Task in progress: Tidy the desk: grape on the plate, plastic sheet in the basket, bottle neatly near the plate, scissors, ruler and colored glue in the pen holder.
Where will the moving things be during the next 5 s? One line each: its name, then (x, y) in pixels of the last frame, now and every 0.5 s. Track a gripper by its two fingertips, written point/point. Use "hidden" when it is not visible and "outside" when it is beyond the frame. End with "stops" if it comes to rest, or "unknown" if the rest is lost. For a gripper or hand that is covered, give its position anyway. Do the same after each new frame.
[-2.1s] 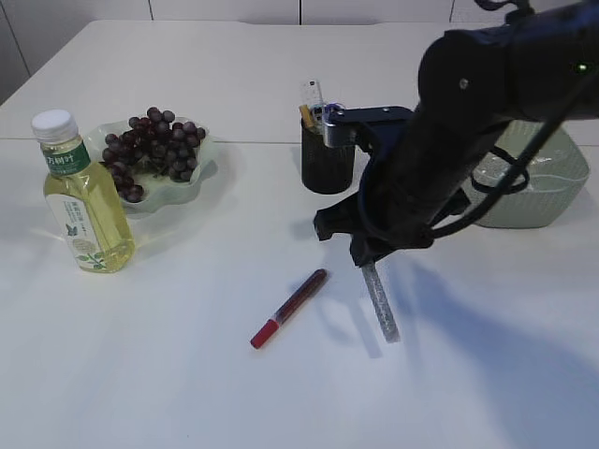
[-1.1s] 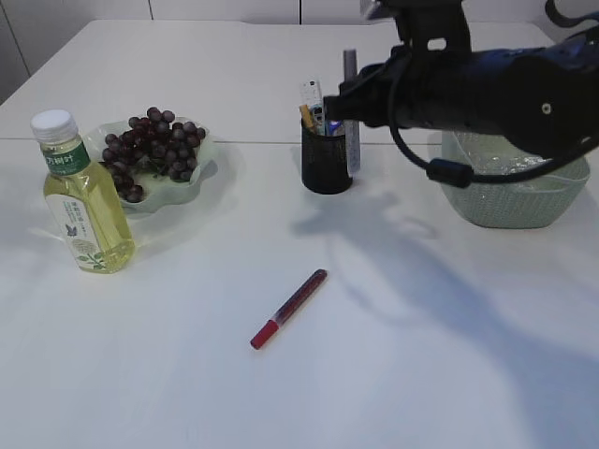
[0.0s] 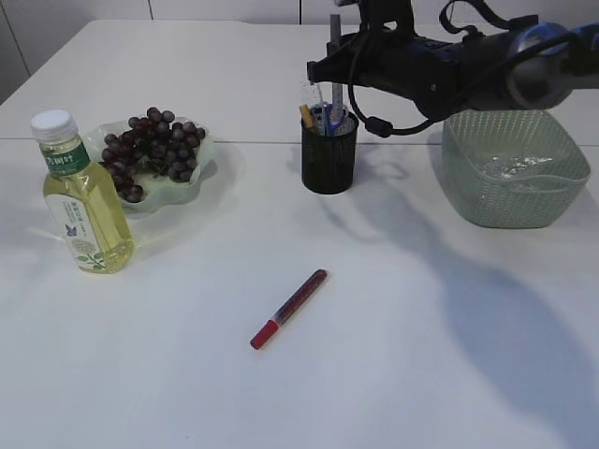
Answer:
silver glitter glue pen: (337, 74) (335, 83) (334, 95) (329, 140) (328, 149) (328, 149) (328, 149) (328, 149) hidden hidden hidden
robot's right gripper: (331, 54)/(335, 52) (330, 62)/(334, 61) (329, 64)/(335, 62) (323, 70)/(340, 64) (330, 79)/(349, 74) (340, 64)/(363, 65) (345, 135)/(369, 139) (362, 160)/(389, 166) (309, 207)/(337, 214) (290, 247)/(316, 257) (283, 258)/(308, 271)

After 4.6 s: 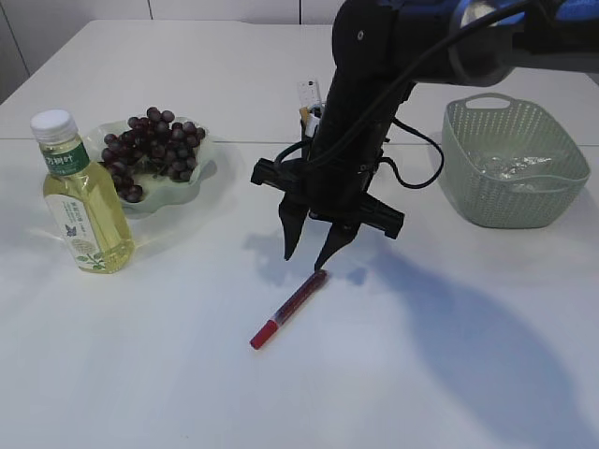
robot's right gripper: (290, 254)/(315, 264) (279, 256)/(304, 270) (298, 261)/(324, 274) (290, 274)/(315, 288) (289, 274)/(314, 288) (295, 276)/(319, 290) (297, 275)/(322, 289) (298, 276)/(322, 290) (297, 283)/(321, 297) (296, 289)/(320, 303) (314, 299)/(318, 301)

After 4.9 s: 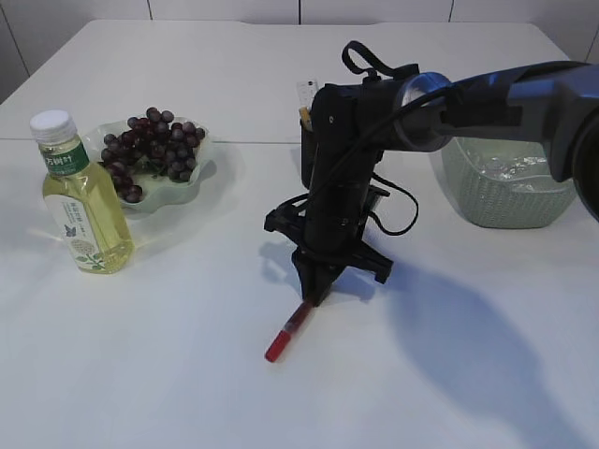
red glitter glue pen: (296, 321) (283, 298) (271, 276) (261, 250) (255, 220) (250, 171) (252, 48) hidden hidden hidden hidden
robot's left gripper: outside outside outside outside outside outside outside/(21, 83) (73, 114)/(95, 130) (116, 113)/(137, 132) (146, 52)/(173, 70) outside
robot's right gripper: (310, 298)/(316, 300) (306, 265)/(309, 266) (263, 261)/(267, 262) (259, 196)/(263, 196) (259, 160)/(262, 161) (248, 147)/(252, 148) (257, 42)/(259, 46) outside outside stops

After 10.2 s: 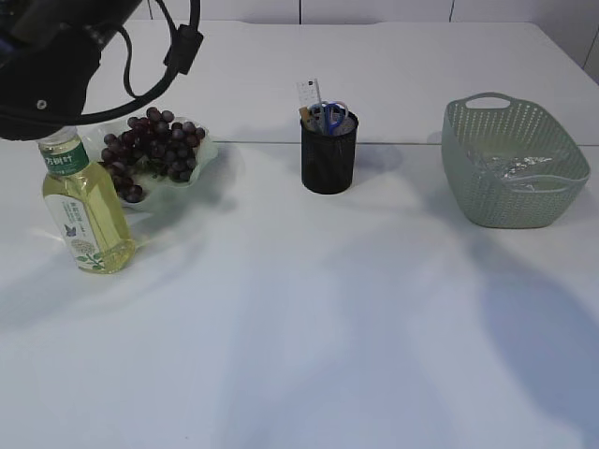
robot's right gripper: outside outside outside outside outside outside outside outside (352, 76)/(371, 74) (417, 114)/(443, 107) (464, 109)/(497, 101)

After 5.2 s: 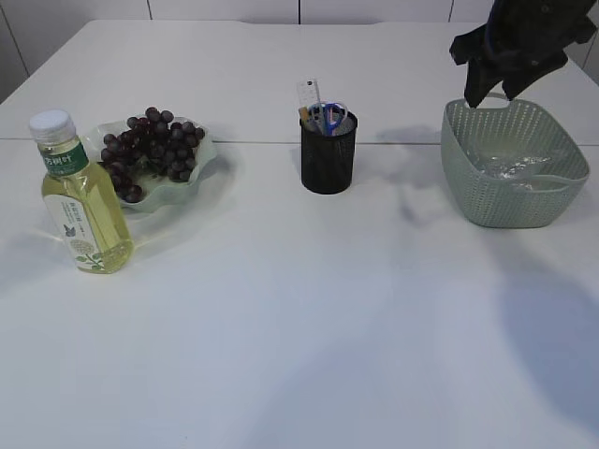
red glitter glue pen: hidden (285, 4) (306, 23) (327, 51) (328, 66) (328, 81) (328, 93) (328, 94) (328, 96) (328, 116) (328, 151)
robot's left gripper: outside outside outside (336, 33)/(343, 33) (336, 47)/(343, 48) (337, 58)/(344, 59) (337, 78)/(344, 79) stops
robot's right gripper: (472, 101)/(504, 94) (485, 99)/(510, 94) stops

